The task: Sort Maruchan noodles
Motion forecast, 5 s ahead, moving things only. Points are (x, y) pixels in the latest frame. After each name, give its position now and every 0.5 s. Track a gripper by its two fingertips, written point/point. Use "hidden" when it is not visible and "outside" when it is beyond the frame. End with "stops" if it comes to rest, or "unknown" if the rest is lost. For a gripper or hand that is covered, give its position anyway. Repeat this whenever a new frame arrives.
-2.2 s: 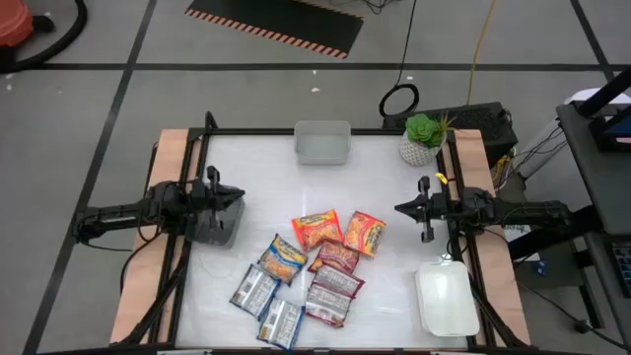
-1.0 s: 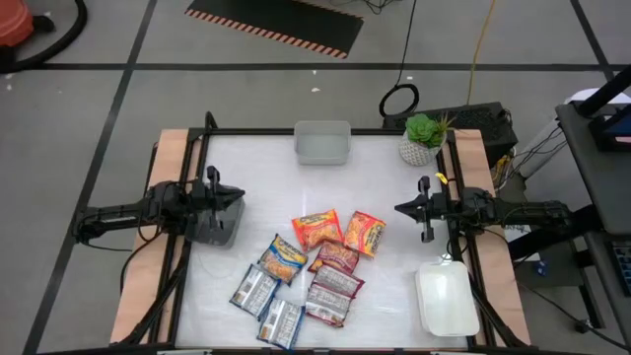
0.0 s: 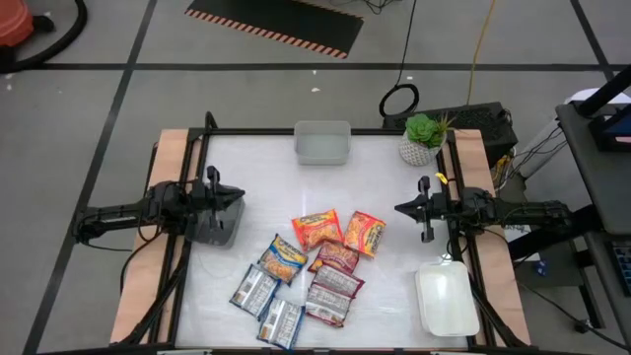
robot's right gripper: (393, 210)/(393, 210) (393, 209)/(393, 209) (393, 209)/(393, 209) (395, 204)/(395, 204) (404, 189)/(404, 189) (405, 196)/(405, 196) (414, 184)/(414, 184) (403, 188)/(403, 188) (379, 187)/(379, 187) (372, 195)/(372, 195) (374, 218)/(375, 217)

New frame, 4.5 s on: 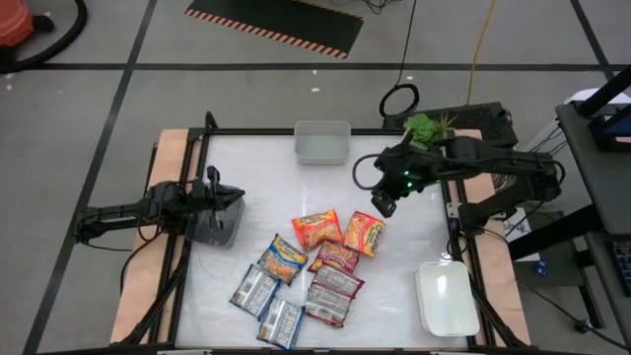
robot's left gripper: (246, 194)/(246, 194) (245, 193)/(245, 194) (238, 187)/(238, 187) (244, 188)/(244, 188) (258, 183)/(258, 184) (266, 180)/(266, 180) (266, 176)/(266, 176) (265, 174)/(265, 174) (265, 174)/(265, 174) (262, 162)/(262, 162) (260, 159)/(260, 159)
robot's right gripper: (372, 195)/(372, 195) (374, 218)/(375, 217) (377, 228)/(384, 225) (375, 227)/(385, 223) (372, 212)/(380, 205) (378, 217)/(384, 212) (376, 222)/(382, 218) (378, 221)/(380, 219) (374, 217)/(374, 217) (358, 203)/(358, 203) (362, 206)/(362, 206)

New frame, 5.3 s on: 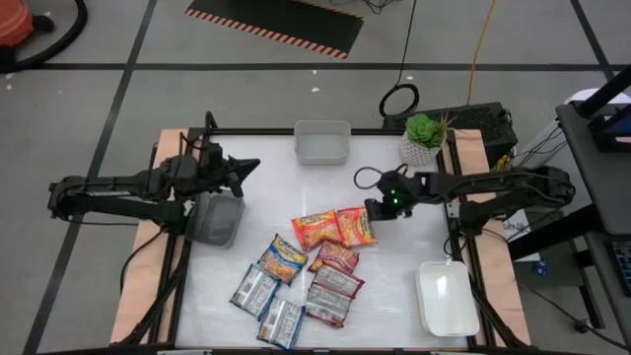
orange Maruchan noodle packet: (356, 227) (356, 227) (351, 226) (349, 225) (343, 223) (337, 220) (333, 216) (323, 205) (313, 194) (302, 185) (299, 177)
orange Maruchan noodle packet: (317, 229) (317, 229) (314, 229) (312, 228) (308, 228) (302, 227) (300, 226) (297, 225) stops
robot's left gripper: (261, 161)/(261, 161) (261, 161)/(261, 161) (259, 157)/(260, 157) (256, 157)/(257, 157) (255, 156)/(255, 156) (255, 156)/(255, 156) (255, 156)/(255, 156) (256, 154)/(257, 154) (259, 164)/(266, 168) (261, 150)/(266, 155) (269, 139)/(272, 141)
robot's right gripper: (368, 220)/(370, 220) (371, 227)/(383, 228) (366, 223)/(374, 229) (362, 224)/(372, 228) (353, 223)/(359, 226) (353, 222)/(354, 222) (349, 219)/(349, 219) (338, 212)/(338, 212) (325, 195)/(325, 195) (315, 184)/(316, 184) (312, 177)/(313, 177)

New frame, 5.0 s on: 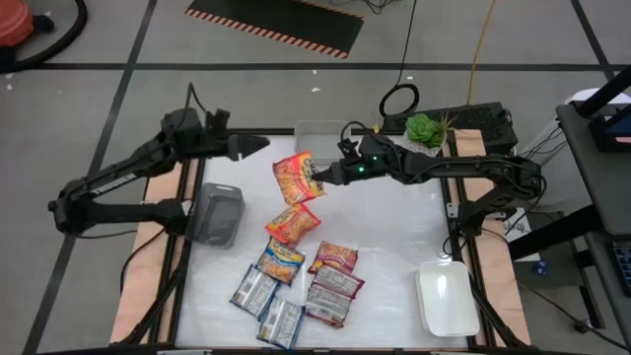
orange Maruchan noodle packet: (299, 177) (300, 185) (301, 190) (302, 183) (303, 181) (302, 181) (303, 178) (306, 164) (310, 136) (315, 122) (319, 117)
robot's left gripper: (269, 139)/(272, 141) (290, 154)/(292, 156) (294, 160)/(296, 162) (295, 173)/(294, 175) (295, 175)/(295, 175) (295, 175)/(295, 176) (296, 174)/(295, 175) (302, 163)/(300, 163) (301, 136)/(297, 137) (303, 113)/(301, 116) (304, 109)/(302, 114)
robot's right gripper: (312, 177)/(313, 177) (313, 182)/(314, 181) (314, 187)/(315, 187) (315, 179)/(316, 179) (315, 178)/(316, 178) (315, 177)/(315, 177) (313, 172)/(315, 172) (316, 138)/(316, 141) (338, 104)/(336, 107) (363, 105)/(365, 104) (351, 116)/(355, 108)

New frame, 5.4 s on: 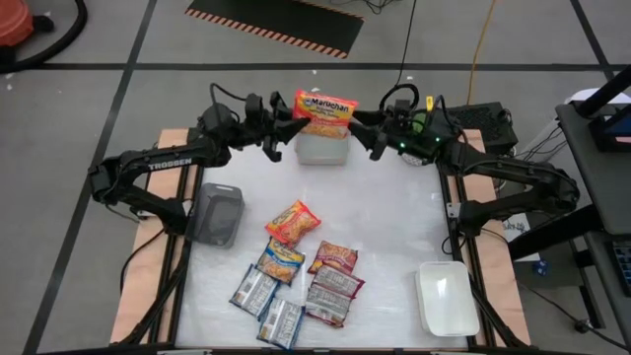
robot's left gripper: (310, 112)/(310, 119) (307, 101)/(308, 107) (311, 110)/(311, 117) (314, 119)/(314, 125) (315, 121)/(314, 127) (315, 122)/(315, 127) (316, 121)/(315, 131) (298, 98)/(300, 108) (274, 108)/(280, 114) (270, 120)/(277, 122) (272, 124)/(279, 124)
robot's right gripper: (346, 122)/(351, 113) (346, 124)/(350, 116) (349, 116)/(354, 106) (344, 124)/(344, 114) (337, 127)/(334, 120) (336, 126)/(334, 122) (336, 123)/(335, 119) (339, 116)/(338, 113) (342, 109)/(342, 105) (331, 118)/(330, 114) (328, 116)/(329, 112)

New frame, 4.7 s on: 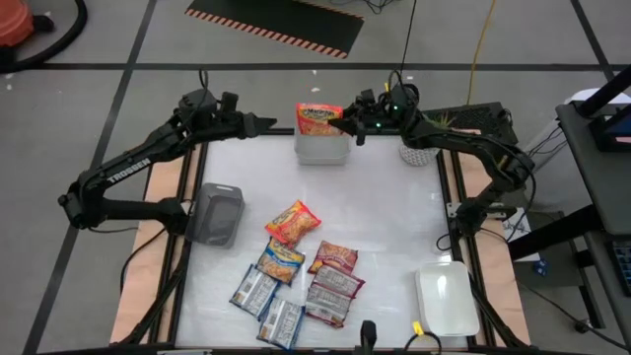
orange Maruchan noodle packet: (320, 119) (326, 120) (331, 120) (334, 121) (335, 121) (336, 122) (335, 127) (336, 134) (333, 138) (327, 146) (326, 148)
robot's left gripper: (270, 122)/(277, 121) (272, 125)/(280, 124) (276, 130)/(283, 131) (279, 135)/(286, 137) (279, 140)/(286, 143) (278, 144)/(286, 147) (278, 145)/(286, 148) (278, 145)/(286, 148) (279, 146)/(286, 149) (277, 147)/(285, 151) (271, 153)/(281, 157)
robot's right gripper: (328, 119)/(329, 115) (328, 116)/(330, 112) (334, 124)/(338, 122) (342, 118)/(349, 117) (338, 122)/(345, 121) (336, 126)/(343, 125) (334, 128)/(341, 127) (337, 133)/(346, 131) (335, 133)/(344, 131) (338, 128)/(346, 127) (317, 144)/(322, 135)

